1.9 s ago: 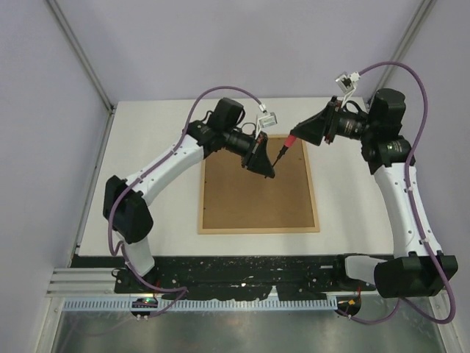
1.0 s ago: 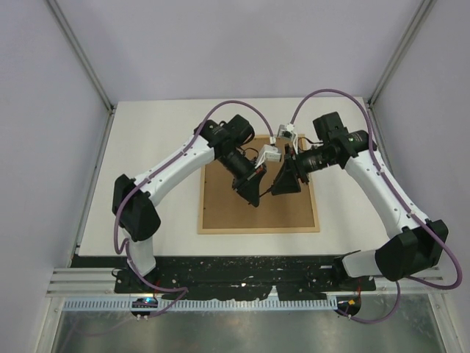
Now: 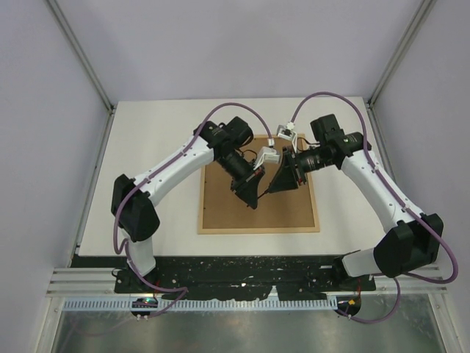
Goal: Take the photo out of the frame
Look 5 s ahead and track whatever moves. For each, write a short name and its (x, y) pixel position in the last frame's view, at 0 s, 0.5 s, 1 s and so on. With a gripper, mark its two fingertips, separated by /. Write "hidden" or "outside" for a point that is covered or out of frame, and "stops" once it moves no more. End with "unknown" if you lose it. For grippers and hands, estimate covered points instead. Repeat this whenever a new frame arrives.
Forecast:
red-handled screwdriver: (268, 191) (267, 196) (250, 183) (233, 194) (230, 193) (229, 196) (234, 197) (230, 199) (229, 200) (229, 200) (233, 202)
robot's left gripper: (257, 207)/(257, 207) (242, 182)/(246, 196) (195, 181)/(212, 186) (197, 190)/(213, 189) (203, 196)/(217, 190) (204, 198)/(217, 190) (203, 197)/(215, 192) (205, 197)/(209, 196) stops
robot's right gripper: (269, 190)/(269, 187) (268, 195)/(268, 192) (251, 182)/(253, 181) (233, 191)/(235, 192) (229, 192)/(231, 192) (230, 197)/(232, 196) (234, 198)/(236, 197) (230, 199)/(232, 198) (230, 200)/(232, 199) (229, 201)/(231, 199) (235, 205)/(237, 204)

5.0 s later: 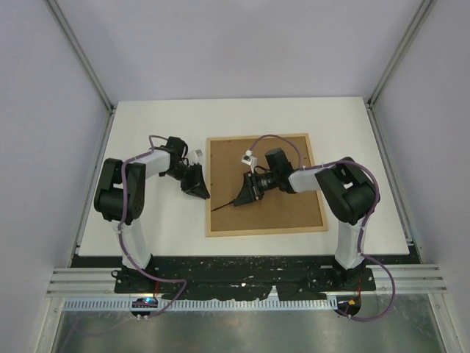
wooden picture frame with brown backing: (263, 185) (263, 185) (263, 186) (263, 189) (263, 193) (264, 197) stops
red-handled screwdriver: (233, 202) (234, 202) (232, 202) (234, 197) (239, 187) (244, 176) (248, 167) (246, 171) (245, 173) (245, 171) (245, 168)
robot's left gripper: (207, 198)/(209, 197) (207, 198)/(209, 197) (207, 198)/(209, 197) (205, 197)/(207, 197) (205, 197)/(206, 197) (201, 197)/(210, 195) (218, 172)/(227, 173) (236, 177)/(239, 178) (245, 183)/(246, 183) (244, 184)/(244, 184) (240, 187)/(240, 187)
robot's right gripper: (235, 204)/(237, 203) (236, 204)/(237, 204) (234, 206)/(235, 205) (226, 203)/(228, 203) (210, 191)/(214, 190) (241, 170)/(245, 169) (245, 160)/(247, 160) (245, 164)/(246, 164) (245, 164)/(246, 165) (249, 164)/(250, 163) (253, 183)/(254, 184)

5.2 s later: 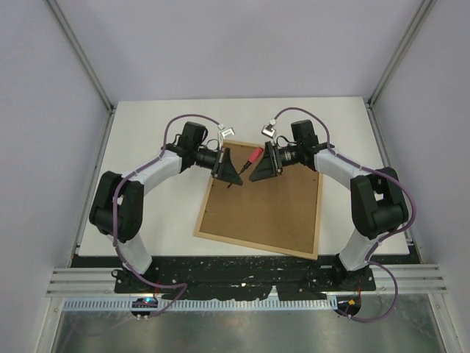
red-handled screwdriver: (245, 167) (246, 171) (246, 175) (243, 176) (239, 173) (235, 171) (232, 177) (237, 174) (239, 173) (240, 174) (236, 176)
robot's left gripper: (243, 183)/(243, 183) (247, 185)/(247, 185) (247, 186)/(247, 186) (211, 169)/(222, 170) (199, 190)/(212, 190) (205, 195)/(212, 194) (208, 198)/(213, 197) stops
robot's right gripper: (250, 178)/(251, 179) (246, 168)/(247, 168) (245, 171)/(245, 171) (247, 172)/(248, 171) (236, 165)/(238, 166) (233, 168)/(235, 169) (230, 175)/(233, 176) (235, 173)/(238, 174) (233, 173)/(235, 174) (238, 171)/(240, 172) (233, 175)/(235, 175)

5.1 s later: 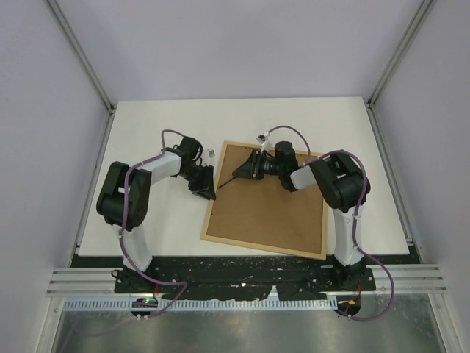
red-handled screwdriver: (235, 177) (229, 174) (231, 167) (237, 156) (243, 146) (242, 147) (241, 149) (240, 149) (242, 148) (241, 148) (239, 155)
robot's left gripper: (211, 199)/(215, 199) (211, 200)/(215, 200) (212, 201)/(216, 201) (205, 180)/(215, 178) (213, 174)/(224, 172) (217, 177)/(224, 177) (218, 178)/(222, 178) (220, 179)/(223, 179) stops
robot's right gripper: (233, 174)/(235, 175) (222, 167)/(225, 168) (225, 168)/(229, 169) (243, 137)/(245, 139) (239, 140)/(241, 141) (238, 141)/(240, 142) (235, 144)/(237, 146) (235, 144)/(237, 145) (239, 142)/(241, 143) (235, 143)/(237, 145) (233, 149)/(235, 151)

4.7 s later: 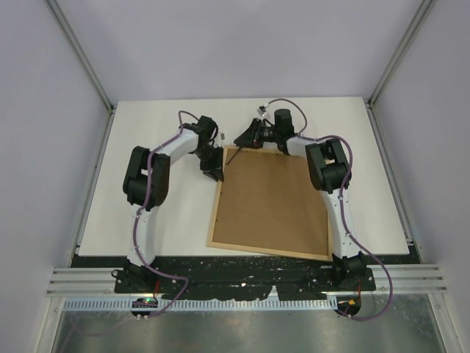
red-handled screwdriver: (240, 149) (237, 161) (247, 157) (258, 153) (265, 152) (265, 156) (261, 160) (253, 166) (253, 168) (250, 167) (248, 167)
robot's left gripper: (220, 181)/(223, 180) (222, 185)/(225, 184) (224, 189)/(230, 187) (228, 166)/(243, 166) (237, 171)/(251, 174) (233, 171)/(247, 174) (227, 170)/(243, 173) (204, 162)/(219, 161) (214, 173)/(227, 170) (220, 182)/(229, 179) (224, 185)/(230, 182)
robot's right gripper: (234, 144)/(235, 145) (233, 154)/(235, 156) (253, 144)/(256, 146) (256, 141)/(258, 143) (257, 146)/(259, 148) (259, 157)/(262, 157) (259, 162)/(261, 161) (253, 168)/(255, 169) (254, 167)/(256, 167) (248, 169)/(250, 169) (247, 169)/(250, 168)

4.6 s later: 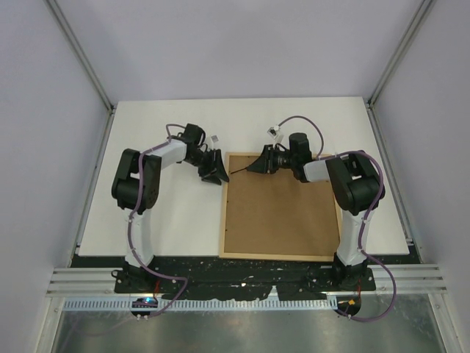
wooden picture frame with brown backing: (281, 207) (281, 207) (281, 207) (282, 203) (283, 193) (282, 180) (281, 174) (281, 174) (281, 175) (282, 173) (283, 171)
red-handled screwdriver: (248, 168) (248, 167) (248, 166) (248, 166) (250, 165) (255, 164) (260, 175) (265, 197) (270, 218) (258, 215) (274, 199)
robot's left gripper: (222, 183)/(229, 180) (224, 185)/(229, 183) (225, 185)/(228, 184) (227, 185)/(229, 184) (228, 186)/(230, 185) (230, 188)/(231, 187) (210, 172)/(222, 171) (210, 175)/(227, 174) (213, 172)/(230, 171) (214, 166)/(232, 165) (215, 160)/(234, 159)
robot's right gripper: (248, 169)/(250, 169) (247, 168)/(250, 167) (247, 168)/(250, 167) (246, 167)/(249, 166) (242, 165)/(244, 164) (236, 165)/(239, 162) (273, 168)/(275, 165) (281, 202)/(283, 198) (271, 222)/(270, 217) (252, 215)/(252, 210) (272, 204)/(273, 199)

